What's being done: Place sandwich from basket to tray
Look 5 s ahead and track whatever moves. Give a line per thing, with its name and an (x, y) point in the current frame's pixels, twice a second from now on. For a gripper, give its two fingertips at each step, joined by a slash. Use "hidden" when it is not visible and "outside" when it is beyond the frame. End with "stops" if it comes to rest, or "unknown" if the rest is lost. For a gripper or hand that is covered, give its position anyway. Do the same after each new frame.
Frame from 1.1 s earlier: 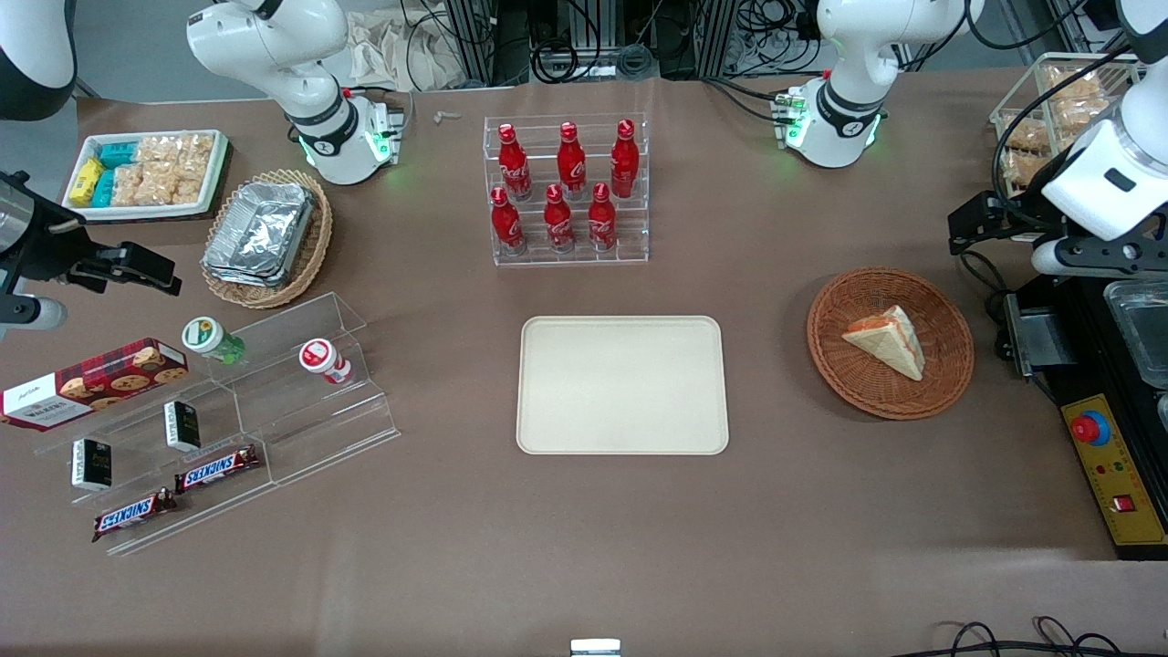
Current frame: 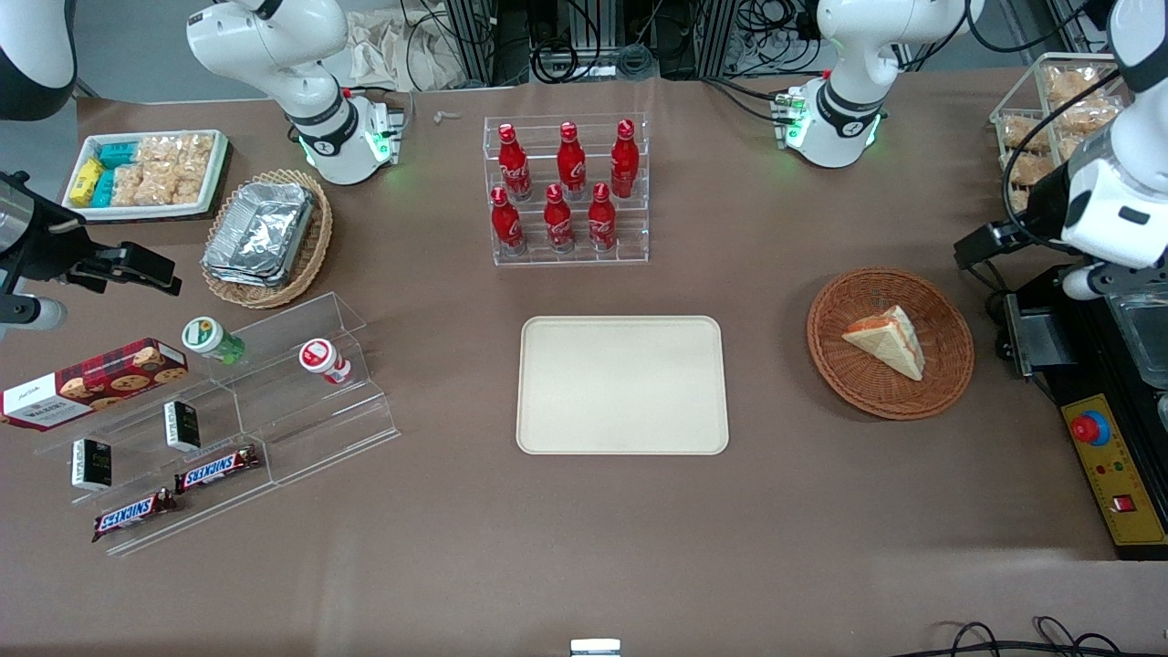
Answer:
triangular sandwich: (889, 341) (889, 341) (889, 341) (889, 341) (889, 341) (889, 341) (902, 327) (920, 302) (875, 303) (792, 318) (736, 334)
gripper: (963, 264)/(1029, 241) (966, 296)/(1016, 262) (919, 317)/(955, 281) (899, 340)/(929, 303) (885, 353)/(912, 316) (884, 346)/(898, 326) (896, 338)/(905, 327) (919, 299)/(927, 292) (887, 288)/(898, 286) (785, 284)/(798, 285) (726, 312)/(737, 313)

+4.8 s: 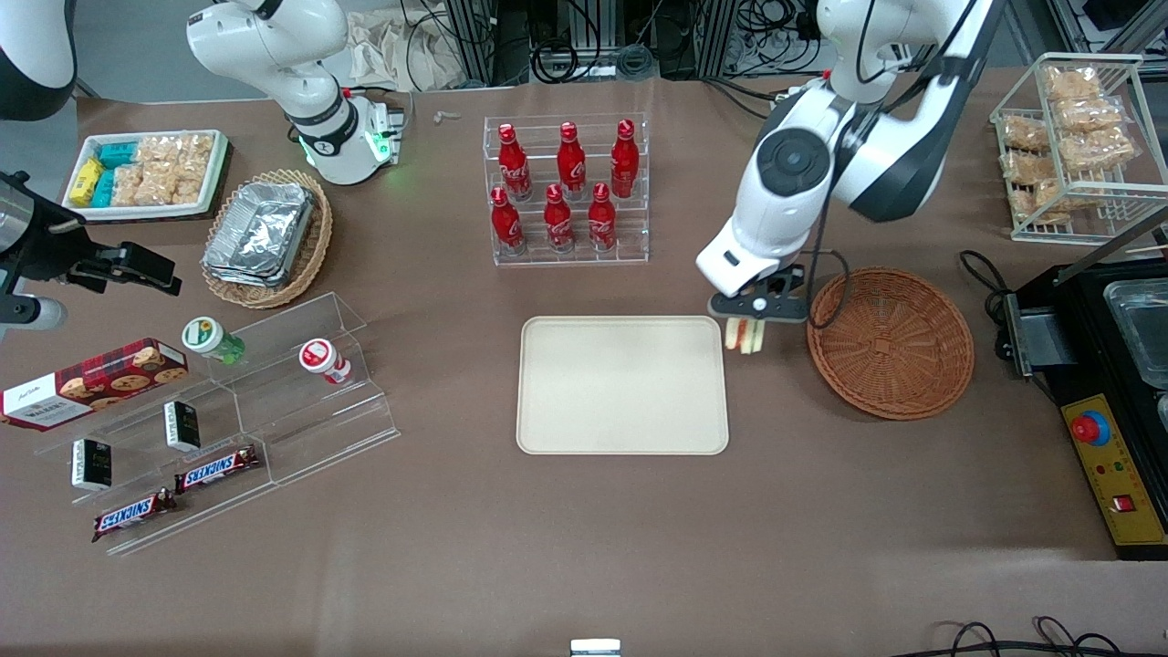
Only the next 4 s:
triangular sandwich: (745, 327) (725, 345) (706, 362) (692, 376) (692, 376) hidden hidden (692, 376) (692, 376)
gripper: (740, 296)/(752, 297) (707, 341)/(718, 342) (692, 363)/(702, 364) (687, 365)/(707, 367) (673, 368)/(722, 372) (680, 378)/(734, 380) (763, 352)/(827, 355) (851, 328)/(921, 332) (966, 276)/(1041, 280)

